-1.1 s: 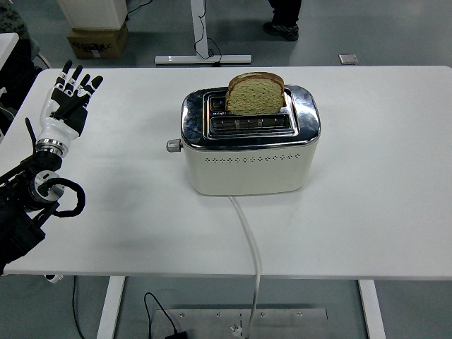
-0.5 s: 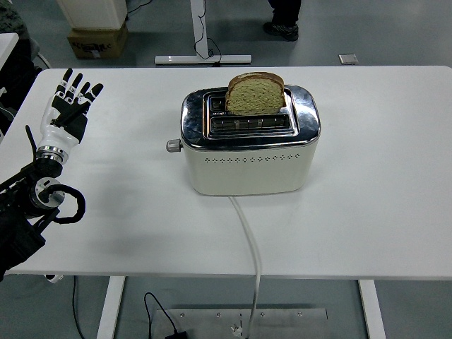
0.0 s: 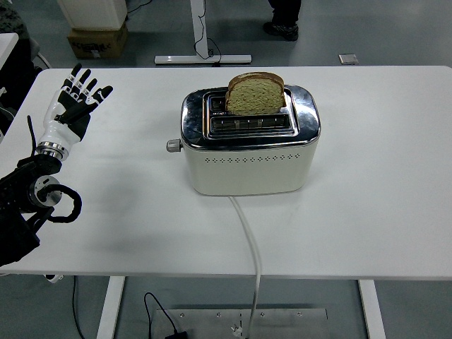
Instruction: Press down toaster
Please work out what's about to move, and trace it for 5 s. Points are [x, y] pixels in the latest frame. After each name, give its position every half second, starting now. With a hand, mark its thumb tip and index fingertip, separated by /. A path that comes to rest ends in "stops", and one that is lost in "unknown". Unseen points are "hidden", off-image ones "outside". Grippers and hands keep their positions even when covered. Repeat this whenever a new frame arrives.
black and white robot hand: [111, 88]/[79, 65] [113, 99]/[83, 64] [111, 109]/[85, 65] [119, 118]/[103, 65] [125, 132]/[118, 72] [122, 152]/[129, 88] [121, 175]/[141, 111] [127, 191]/[155, 130] [132, 197]/[164, 138] [134, 201]/[168, 142] [135, 205]/[170, 145]

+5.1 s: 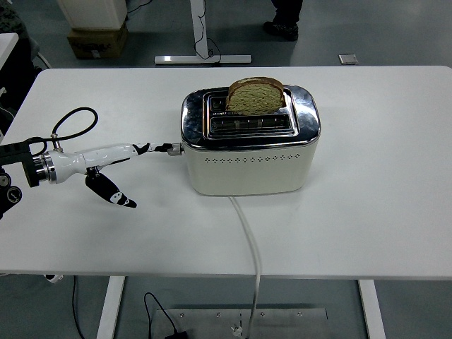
silver toaster lever: [175, 149] [177, 153] [177, 157] [179, 162] [174, 145] stops
slice of bread: [255, 105] [255, 112] [255, 115] [255, 118] [253, 99] stops
black and white robot hand: [136, 206]/[171, 146] [138, 209]/[172, 150] [140, 213]/[174, 155] [139, 218]/[174, 160] [135, 222]/[168, 166] [132, 190]/[146, 129] [123, 156]/[119, 96] [109, 123]/[88, 74] [94, 97]/[63, 61] [87, 88]/[53, 62] [86, 88]/[53, 67]

